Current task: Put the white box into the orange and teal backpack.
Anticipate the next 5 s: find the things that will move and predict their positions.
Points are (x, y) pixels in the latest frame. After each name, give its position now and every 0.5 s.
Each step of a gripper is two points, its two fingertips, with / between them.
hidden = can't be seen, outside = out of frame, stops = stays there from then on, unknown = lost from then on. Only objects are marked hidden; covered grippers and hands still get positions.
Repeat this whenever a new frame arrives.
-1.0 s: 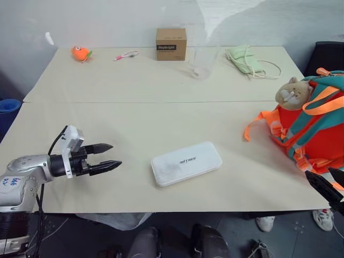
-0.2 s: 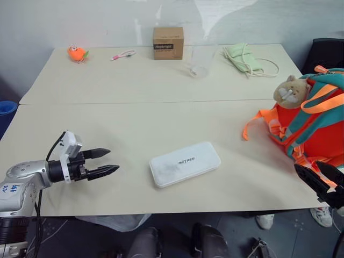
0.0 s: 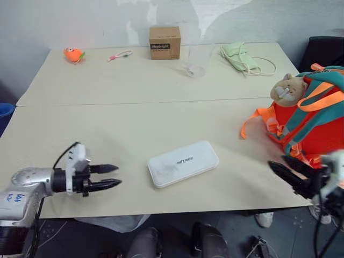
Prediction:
white box: (185, 164) (180, 158) (174, 150) (174, 152) (176, 151) (183, 150) (171, 137) (168, 125) (158, 106) (163, 95) (185, 118)
orange and teal backpack: (317, 120) (317, 120) (317, 120) (317, 120) (317, 120) (317, 120) (313, 116) (314, 110) (305, 109) (257, 140) (260, 139)
beige plush keychain: (291, 93) (288, 91) (284, 90) (285, 90) (290, 92) (291, 93) (280, 88) (284, 82) (273, 83) (209, 132) (225, 143)
left gripper: (119, 168)/(122, 181) (134, 167)/(136, 175) (144, 157)/(147, 163) (130, 150)/(135, 156) (152, 150)/(156, 151) (165, 152)/(169, 150) (151, 142)/(155, 140) (148, 132)/(152, 129) (140, 117)/(144, 113) (142, 109)/(145, 105) (158, 128)/(162, 127)
right gripper: (268, 161)/(281, 155) (238, 159)/(245, 155) (221, 159)/(224, 157) (221, 153)/(223, 151) (209, 150)/(212, 147) (216, 155)/(218, 153) (270, 144)/(299, 139) (265, 118)/(285, 116) (249, 119)/(258, 118) (235, 188)/(238, 184) (240, 183)/(243, 180)

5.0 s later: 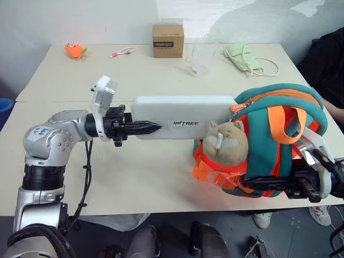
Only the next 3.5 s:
white box: (185, 118) (224, 121) hidden hidden hidden hidden hidden hidden
orange and teal backpack: (260, 139) (258, 131) (252, 132) (252, 132) (249, 132) (247, 131) (253, 129) (254, 129)
beige plush keychain: (225, 143) (209, 137) (203, 136) (200, 130) (183, 118) (166, 123) (182, 140) (181, 145)
left gripper: (158, 128)/(162, 127) (202, 120)/(203, 124) (178, 104)/(181, 120) (169, 100)/(171, 116) (165, 101)/(166, 110) (158, 114)/(159, 119) (172, 140)/(173, 146) (140, 135)/(141, 149)
right gripper: (240, 183)/(243, 180) (233, 174)/(236, 171) (229, 173)/(233, 170) (230, 172)/(234, 169) (234, 170)/(237, 167) (236, 171)/(240, 168) (250, 162)/(254, 157) (306, 157)/(310, 141)

